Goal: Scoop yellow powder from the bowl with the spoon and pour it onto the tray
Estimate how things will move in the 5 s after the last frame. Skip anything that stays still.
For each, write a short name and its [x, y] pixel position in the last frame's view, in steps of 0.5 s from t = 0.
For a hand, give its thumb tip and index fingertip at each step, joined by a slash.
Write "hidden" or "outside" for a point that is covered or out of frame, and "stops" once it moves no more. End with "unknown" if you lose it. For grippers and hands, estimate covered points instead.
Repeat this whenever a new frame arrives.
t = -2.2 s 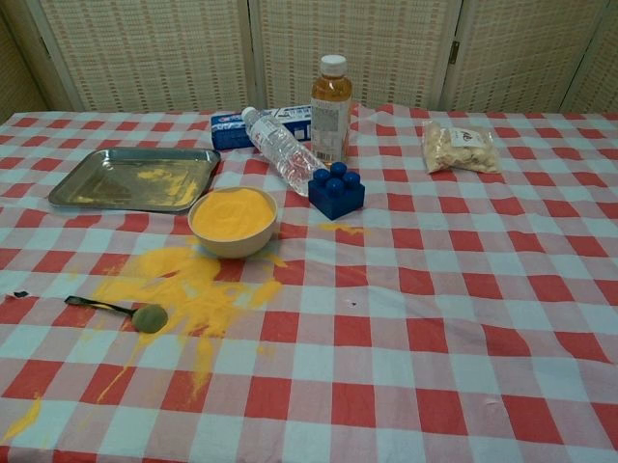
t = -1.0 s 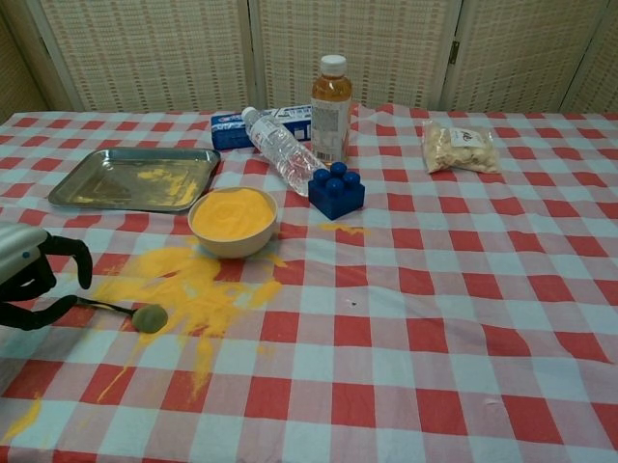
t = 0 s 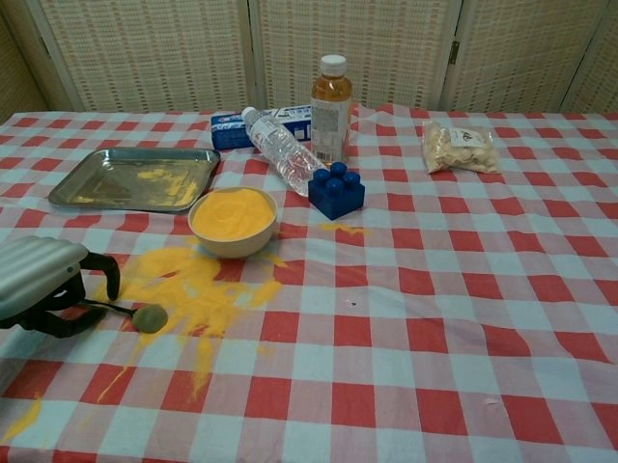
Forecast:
metal spoon: [121, 313] [121, 313] [120, 313] [117, 305] [130, 254] [192, 202] [206, 210] [205, 214] [205, 214] [198, 226] [200, 237]
left robot hand: [102, 310]/[113, 297] [105, 311]/[113, 301] [104, 311]/[110, 304] [100, 304]/[106, 297] [111, 255]/[117, 247] [171, 201]/[177, 194] [186, 207]/[194, 199] [171, 216]/[188, 204] [152, 221]/[181, 206] [153, 237]/[179, 229] [157, 250]/[187, 242]

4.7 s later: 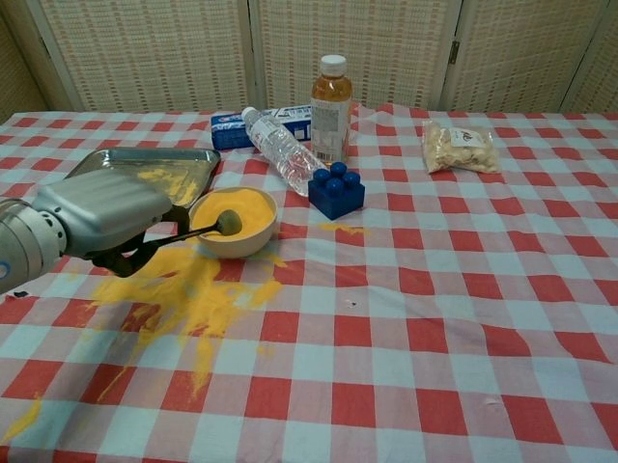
metal spoon: [197, 231] [203, 240] [214, 241] [214, 241] [214, 241] [214, 241] [214, 241] [214, 241] [214, 241] [206, 241] [206, 236]
left robot hand: [154, 245]/[182, 237] [159, 254]/[190, 246] [174, 251]/[205, 239] [167, 253]/[200, 219] [185, 282]/[214, 249] [188, 289]/[210, 262] [187, 281]/[202, 262] [194, 277]/[207, 262] [198, 276]/[206, 265] [201, 276]/[206, 268] [202, 265]/[206, 256]

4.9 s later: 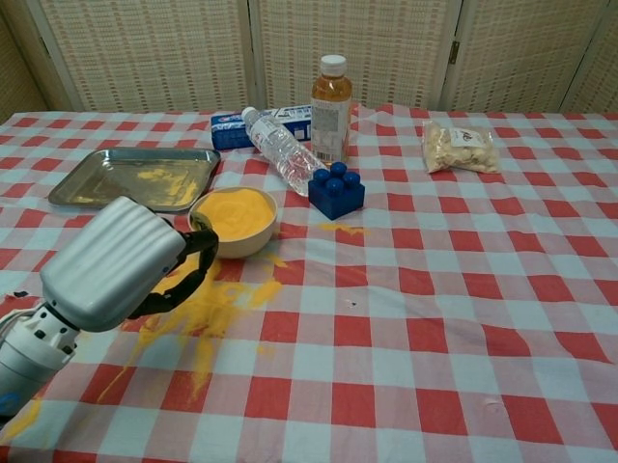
metal spoon: [204, 240] [214, 217] [226, 195] [232, 188] [228, 199] [224, 196] [225, 189] [232, 201] [226, 205] [218, 208] [217, 208]
left robot hand: [201, 274]/[205, 265] [206, 228]/[210, 219] [215, 187]/[219, 180] [223, 178]/[226, 171] [218, 190]/[221, 182] [209, 180]/[213, 173] [217, 172]/[220, 165] [224, 191]/[227, 184] [216, 193]/[219, 185] [207, 190]/[211, 182] [209, 187]/[212, 180]

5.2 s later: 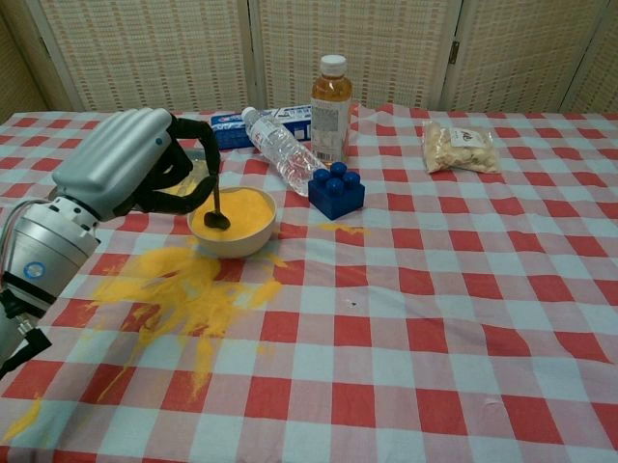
metal spoon: [217, 205] [229, 182] [234, 184] [220, 200] [211, 203] [216, 198] [223, 188] [229, 183] [228, 196] [221, 200] [215, 162]
left robot hand: [210, 180]/[214, 173] [221, 164]/[224, 156] [221, 168]/[224, 160] [203, 183]/[207, 175] [197, 184]/[201, 176] [207, 173]/[210, 165] [213, 164]/[216, 156] [216, 166]/[219, 158] [213, 181]/[216, 173] [201, 179]/[205, 172] [193, 139]/[197, 131]

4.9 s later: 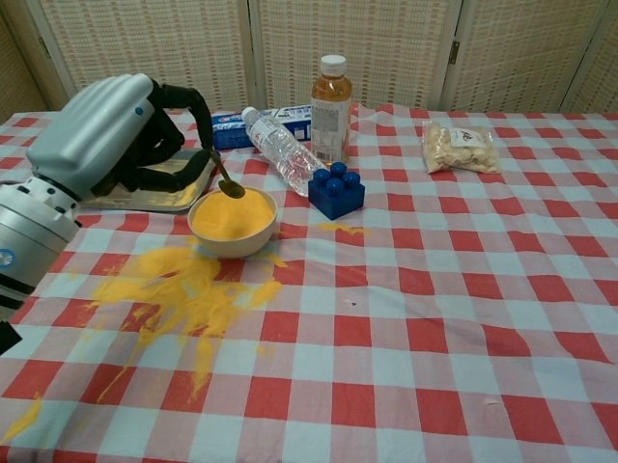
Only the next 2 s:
metal spoon: [226, 177] [183, 120] [159, 128] [149, 152] [180, 181]
left robot hand: [205, 154]/[209, 147] [162, 96]/[165, 88] [149, 104]/[152, 97] [144, 126]/[148, 119] [145, 129]/[151, 73]

